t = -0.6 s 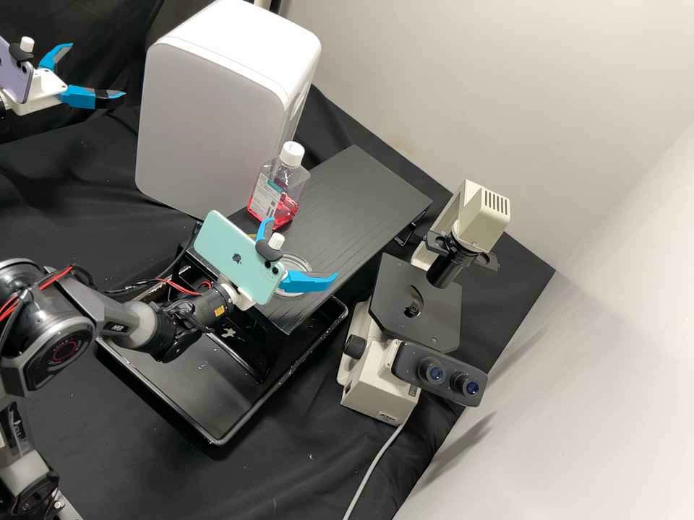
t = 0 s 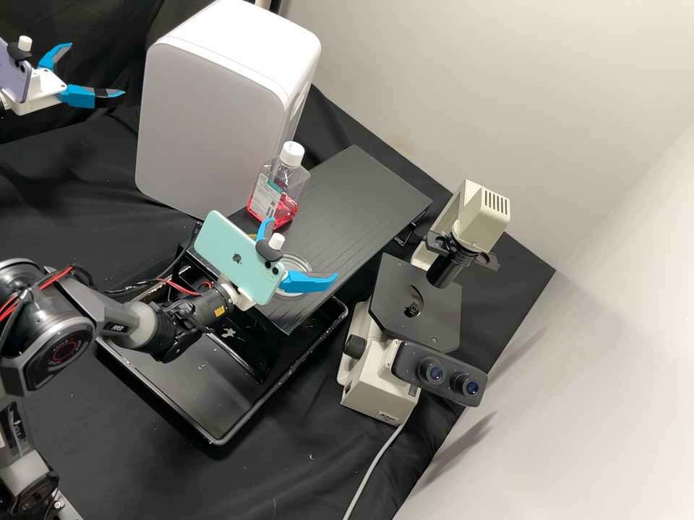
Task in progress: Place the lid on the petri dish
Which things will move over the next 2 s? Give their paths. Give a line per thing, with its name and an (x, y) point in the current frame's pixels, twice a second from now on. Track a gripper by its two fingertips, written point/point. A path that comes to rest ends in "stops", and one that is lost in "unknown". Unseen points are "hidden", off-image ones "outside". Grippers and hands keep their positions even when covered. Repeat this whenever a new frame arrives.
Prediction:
robot's left gripper: (115, 93)/(64, 50) (121, 123)/(76, 81) (122, 184)/(99, 129) (111, 227)/(102, 167) (107, 250)/(104, 187)

